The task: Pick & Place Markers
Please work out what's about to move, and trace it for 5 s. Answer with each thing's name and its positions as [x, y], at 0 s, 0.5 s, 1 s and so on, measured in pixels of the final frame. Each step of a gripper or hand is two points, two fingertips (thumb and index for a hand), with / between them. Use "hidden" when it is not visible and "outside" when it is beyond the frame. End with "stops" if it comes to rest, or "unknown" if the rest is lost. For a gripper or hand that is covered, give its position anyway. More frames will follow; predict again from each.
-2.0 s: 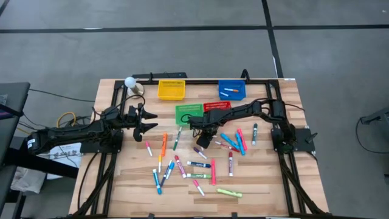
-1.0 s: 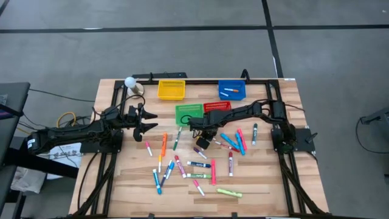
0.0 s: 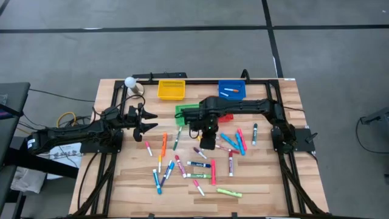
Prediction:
white marker with orange cap: hidden hidden hidden hidden [229, 73] [234, 70] [233, 80] [232, 88] [231, 90] stops
hand on the right: outside outside outside outside [252, 217]/[258, 211] [263, 216]/[271, 210] [257, 215]/[265, 209] [252, 215]/[260, 208] [251, 213]/[257, 205] [250, 212]/[255, 202] [250, 212]/[255, 202]
robot's right gripper: [210, 139]/[210, 137] [205, 139]/[205, 138] [205, 119]/[205, 117] [216, 86]/[216, 85] [229, 71]/[230, 70] [232, 70]/[232, 68] [234, 84]/[234, 83] [230, 90]/[231, 88] [229, 93]/[230, 92] stops

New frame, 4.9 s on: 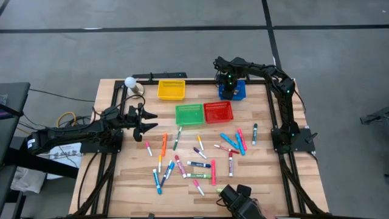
hand on the right: [250, 212]/[255, 200] [251, 215]/[258, 207] outside outside outside outside outside outside outside outside outside
robot's right gripper: [228, 94]/[229, 91] [231, 94]/[232, 90] [225, 88]/[227, 84] [223, 101]/[225, 96] [223, 115]/[223, 110] [211, 130]/[213, 124] [205, 140]/[208, 136] [199, 143]/[204, 138] [197, 141]/[202, 137] [198, 142]/[202, 138] [200, 144]/[205, 141]

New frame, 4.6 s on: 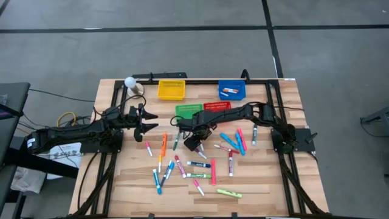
white marker with yellow cap: [200, 143] [202, 143] [204, 142] [206, 142] hidden hidden hidden hidden [219, 85] [229, 72] [233, 76]
robot's right gripper: [198, 143]/[203, 139] [201, 144]/[205, 141] [202, 143]/[204, 142] [204, 142]/[205, 141] [201, 138]/[202, 137] [203, 134]/[204, 132] [204, 127]/[204, 125] [206, 103]/[207, 102] [216, 82]/[217, 81] [228, 68]/[229, 67] [232, 79]/[233, 78]

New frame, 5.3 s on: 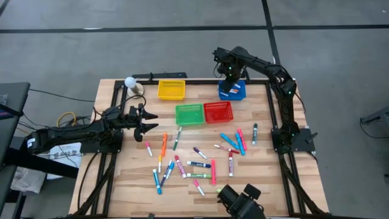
white marker with yellow cap: [235, 84] [233, 90] [233, 92] [232, 93] [231, 94] [230, 94] hidden hidden [230, 94] stops
robot's right gripper: [232, 85]/[233, 84] [231, 92]/[232, 90] [231, 93]/[232, 91] [231, 94]/[232, 91] [230, 91]/[232, 87] [226, 88]/[228, 83] [218, 112]/[220, 107] [206, 134]/[207, 129] [202, 146]/[203, 140] [200, 151]/[201, 147] [197, 152]/[198, 148]

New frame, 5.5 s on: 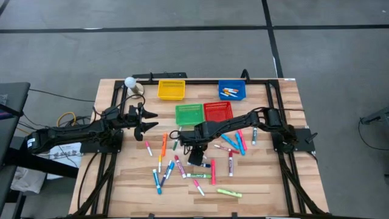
white marker with purple cap: [200, 153] [200, 153] [201, 153] [202, 153] hidden hidden hidden hidden hidden [235, 81] [235, 86]
robot's right gripper: [197, 155]/[198, 150] [198, 155]/[200, 151] [200, 153]/[201, 150] [200, 152]/[201, 150] [197, 140]/[198, 139] [216, 111]/[217, 109] [227, 87]/[228, 85] [239, 70]/[239, 69] [244, 64]/[245, 63] [234, 79]/[235, 77] [232, 86]/[232, 84]

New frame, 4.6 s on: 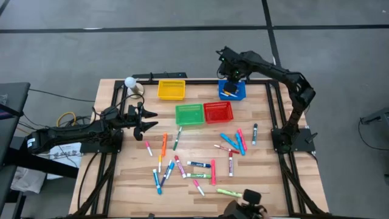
white marker with purple cap: [235, 81] [235, 88] [235, 91] [234, 93] [234, 93] [234, 93] hidden hidden [234, 93] stops
robot's right gripper: [231, 80]/[232, 78] [232, 86]/[232, 85] [232, 89]/[232, 87] [231, 90]/[232, 88] [231, 91]/[231, 89] [226, 87]/[227, 84] [209, 102]/[209, 99] [205, 146]/[205, 142] [196, 169]/[196, 166] [201, 174]/[203, 171] [200, 191]/[202, 188]

